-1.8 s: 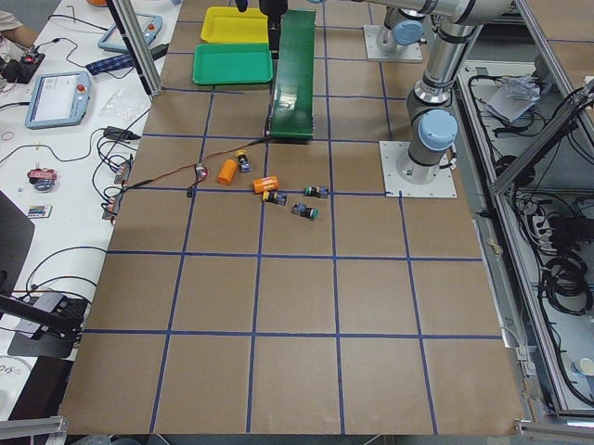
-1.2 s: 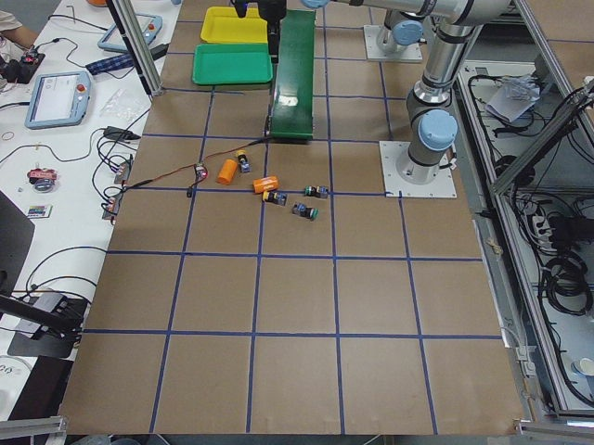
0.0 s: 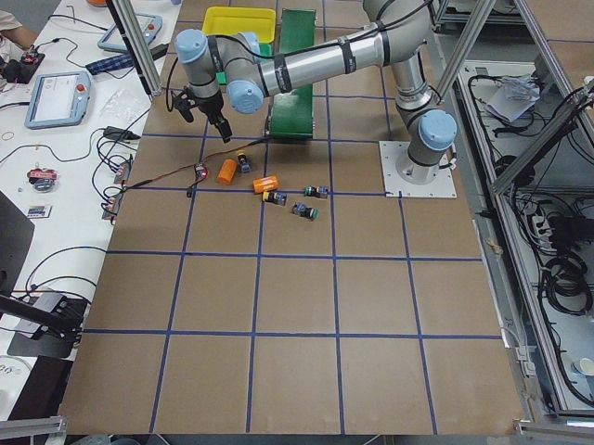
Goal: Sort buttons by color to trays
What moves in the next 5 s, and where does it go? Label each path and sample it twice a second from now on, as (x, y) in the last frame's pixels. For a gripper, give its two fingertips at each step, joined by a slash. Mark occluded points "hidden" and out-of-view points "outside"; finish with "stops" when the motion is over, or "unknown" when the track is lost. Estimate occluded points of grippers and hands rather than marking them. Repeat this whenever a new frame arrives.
plain orange cylinder: (226, 172) (226, 172) (226, 172) (226, 171) (224, 170) (244, 151) (267, 129) (288, 108) (289, 107) (290, 107) hidden
robot's left gripper: (228, 140)/(216, 123) (231, 161)/(214, 148) (235, 173)/(219, 162) (238, 181)/(223, 170) (230, 178)/(221, 172) (248, 156)/(239, 150) (284, 127)/(273, 124) (295, 113)/(283, 112) (300, 111)/(279, 108) (293, 129)/(272, 123) (268, 162)/(249, 150)

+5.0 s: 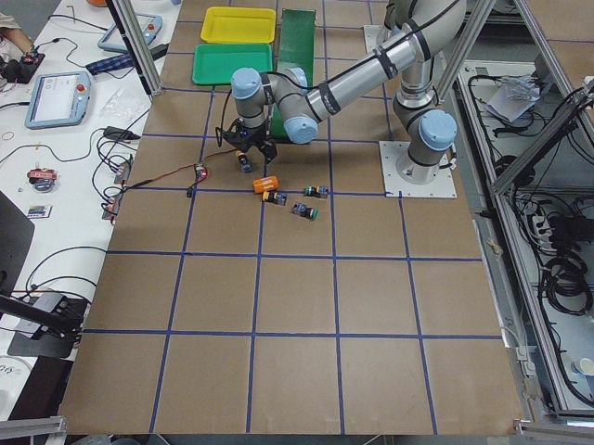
plain orange cylinder: hidden hidden (292, 92) (292, 89) (292, 86) hidden hidden hidden hidden hidden (293, 67)
yellow push button: (243, 160) (243, 160) (243, 160) (243, 160) (242, 160) (254, 147) (269, 132) (284, 117) (287, 113) stops
robot's left gripper: (270, 162)/(251, 150) (253, 162)/(232, 152) (252, 166)/(231, 158) (256, 169)/(237, 161) (253, 166)/(240, 160) (252, 158)/(246, 154) (275, 129)/(271, 124) (286, 121)/(285, 115) (289, 119)/(289, 113) (286, 115)/(287, 103) (271, 115)/(270, 96)

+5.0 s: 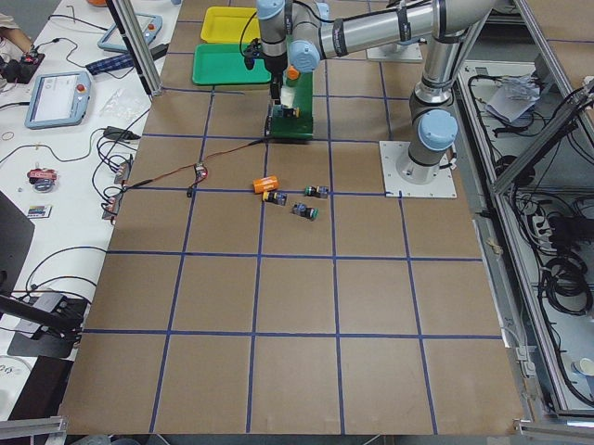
plain orange cylinder: (293, 68) (294, 64) (294, 60) (295, 57) (295, 54) hidden hidden hidden hidden hidden hidden
yellow push button: (289, 112) hidden hidden hidden (290, 95) hidden hidden hidden hidden hidden hidden
orange cylinder with white print: (265, 184) (265, 184) (265, 184) (264, 183) (264, 182) (266, 148) (274, 120) (289, 106) (292, 103) stops
robot's left gripper: (272, 113)/(272, 94) (255, 154)/(244, 136) (263, 182)/(253, 164) (270, 190)/(262, 174) (270, 190)/(264, 179) (270, 163)/(262, 155) (288, 112)/(276, 109) (298, 104)/(286, 103) (301, 104)/(289, 104) stops
robot's right gripper: outside outside outside outside outside outside outside outside (298, 9)/outside (297, 19)/(300, 8) (294, 30)/(297, 19)

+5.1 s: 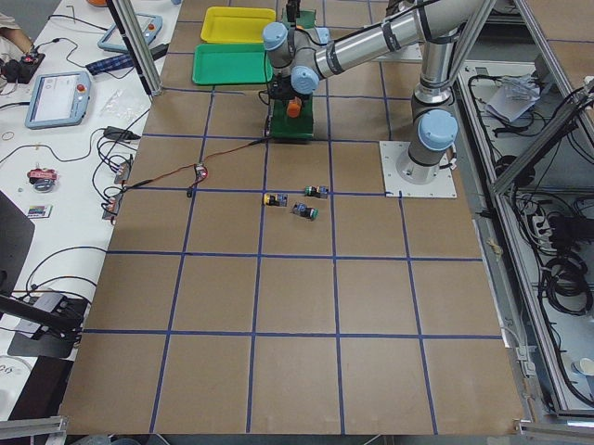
plain orange cylinder: hidden hidden hidden (297, 27) (297, 24) (297, 22) (297, 19) (298, 17) (298, 14) (298, 11) (298, 9)
yellow push button: hidden hidden hidden (290, 62) (285, 49) (280, 36) (273, 26) (265, 20) (256, 13) (254, 17) (253, 20)
orange cylinder with white print: (294, 107) (294, 102) (293, 97) (292, 92) (292, 89) (292, 86) (291, 83) (291, 80) (291, 77) hidden hidden
yellow push button: (275, 199) (275, 199) (275, 199) (275, 199) (275, 200) (275, 200) (275, 186) (277, 157) (278, 128) (284, 122) (289, 116)
robot's left gripper: (302, 106)/(286, 105) (295, 112)/(274, 106) (290, 161)/(271, 147) (274, 198)/(264, 179) (269, 208)/(268, 187) (274, 212)/(277, 191) (279, 207)/(281, 195) (279, 182)/(277, 174) (284, 136)/(283, 129) (294, 116)/(294, 109) (299, 117)/(299, 111)
robot's right gripper: (293, 34)/(297, 22) (292, 48)/(296, 36) (292, 56)/(296, 44) (292, 66)/(295, 53) (292, 66)/(293, 61) (286, 53)/(287, 48) (273, 23)/(275, 18) (264, 13)/(265, 8) (256, 18)/(256, 13) (250, 20)/(250, 15) (249, 24)/(250, 16)

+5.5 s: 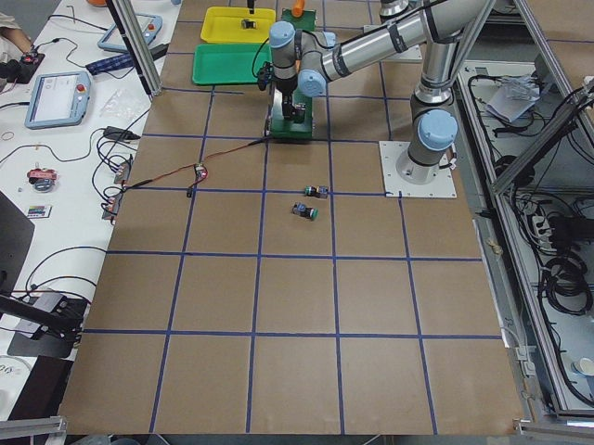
orange cylinder with white print: hidden hidden (293, 60) (294, 57) (294, 54) (294, 51) (294, 48) (294, 45) (295, 42) (295, 39) hidden
yellow push button: (294, 109) hidden hidden hidden (295, 92) hidden hidden hidden hidden hidden hidden
green push button: (316, 192) (316, 192) (316, 192) (316, 192) (316, 192) (311, 183) (301, 167) (292, 152) (292, 136) (291, 120) (291, 111)
robot's left gripper: (288, 119)/(290, 103) (294, 128)/(295, 109) (307, 164)/(309, 144) (308, 188)/(311, 168) (313, 194)/(315, 174) (321, 199)/(322, 181) (318, 190)/(319, 183) (293, 152)/(294, 145) (290, 121)/(290, 114) (297, 122)/(297, 115) (295, 119)/(296, 102)
robot's right gripper: (253, 13)/(255, 0) outside outside outside outside outside outside outside outside outside (284, 9)/outside

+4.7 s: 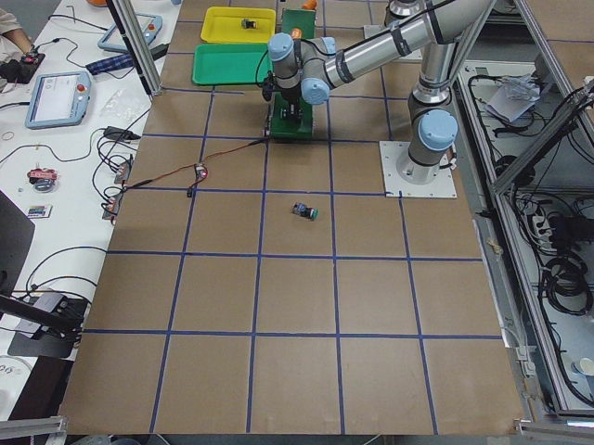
orange cylinder with white print: (295, 38) hidden hidden (295, 30) (295, 27) (296, 24) (296, 22) (296, 19) (296, 17) (297, 14) (297, 12)
yellow push button: hidden hidden hidden (296, 65) (296, 63) (296, 61) (296, 59) (284, 40) (268, 21) (260, 24) (253, 27)
green push button: (291, 114) (291, 110) (291, 106) (291, 102) (292, 99) (292, 95) (292, 92) hidden hidden hidden hidden
green push button: (304, 211) (304, 211) (304, 211) (304, 211) (304, 210) (304, 209) (303, 208) (299, 175) (297, 136) (300, 119) (303, 103)
robot's left gripper: (298, 123)/(298, 113) (293, 118)/(293, 99) (291, 168)/(290, 146) (295, 196)/(297, 173) (300, 214)/(302, 192) (306, 217)/(308, 195) (304, 215)/(305, 204) (298, 190)/(299, 182) (295, 142)/(295, 135) (301, 114)/(300, 107) (302, 111)/(301, 104)
robot's right gripper: (283, 4)/outside (286, 14)/(288, 4) (289, 26)/(291, 15) (289, 44)/(292, 32) (291, 57)/(294, 44) (296, 64)/(298, 51) (298, 65)/(299, 59) (290, 54)/(291, 49) (267, 29)/(269, 24) (256, 30)/(257, 25) (255, 34)/(256, 29)

